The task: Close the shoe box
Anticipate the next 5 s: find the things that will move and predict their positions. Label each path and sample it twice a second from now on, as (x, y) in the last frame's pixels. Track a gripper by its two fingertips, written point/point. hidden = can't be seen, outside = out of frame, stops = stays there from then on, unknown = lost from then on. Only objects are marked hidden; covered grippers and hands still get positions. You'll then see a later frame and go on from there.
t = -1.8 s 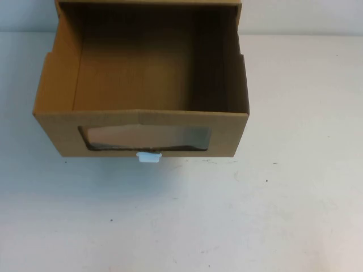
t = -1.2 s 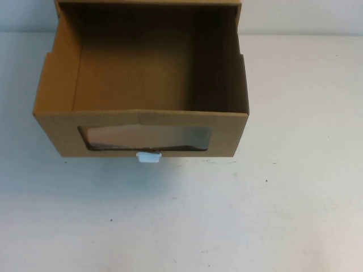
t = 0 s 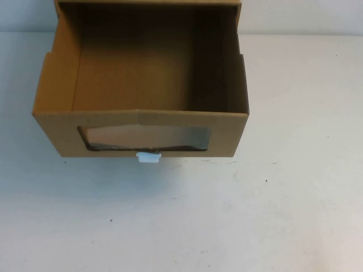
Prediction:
brown cardboard shoe box drawer with window: (143, 83) (143, 83) (143, 83) (143, 83) (143, 83) (143, 83) (143, 83) (143, 83) (143, 83) (143, 78) (145, 68)
robot's left gripper: (9, 240)/(9, 240) (62, 107)/(62, 107) outside outside outside stops
robot's right gripper: outside outside outside outside outside outside outside (337, 166)/(337, 166) (183, 161)/(184, 161) (153, 120)/(153, 119) (156, 79)/(156, 79)

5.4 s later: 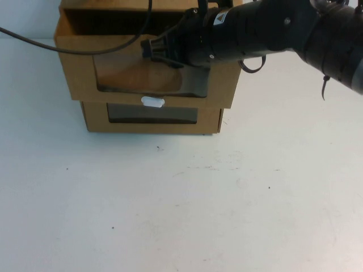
brown cardboard shoe box drawer with window: (149, 57) (150, 48) (152, 46) (152, 44) (150, 38) stops
robot's left gripper: outside outside outside outside outside outside outside outside outside (1, 244)/(1, 244) (4, 249)/(4, 249)
robot's right gripper: (163, 51)/(163, 51) (168, 27)/(168, 27) (166, 23)/(166, 23) (196, 38)/(196, 38) (213, 31)/(213, 31) (210, 34)/(210, 34) (262, 3)/(262, 3) outside outside outside outside

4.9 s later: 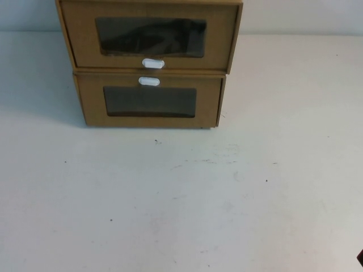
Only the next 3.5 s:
robot's left gripper: (4, 249)/(4, 249) (4, 249)/(4, 249) (4, 249)/(4, 249) (4, 249)/(4, 249) (4, 249)/(4, 249) (4, 249)/(4, 249) outside outside

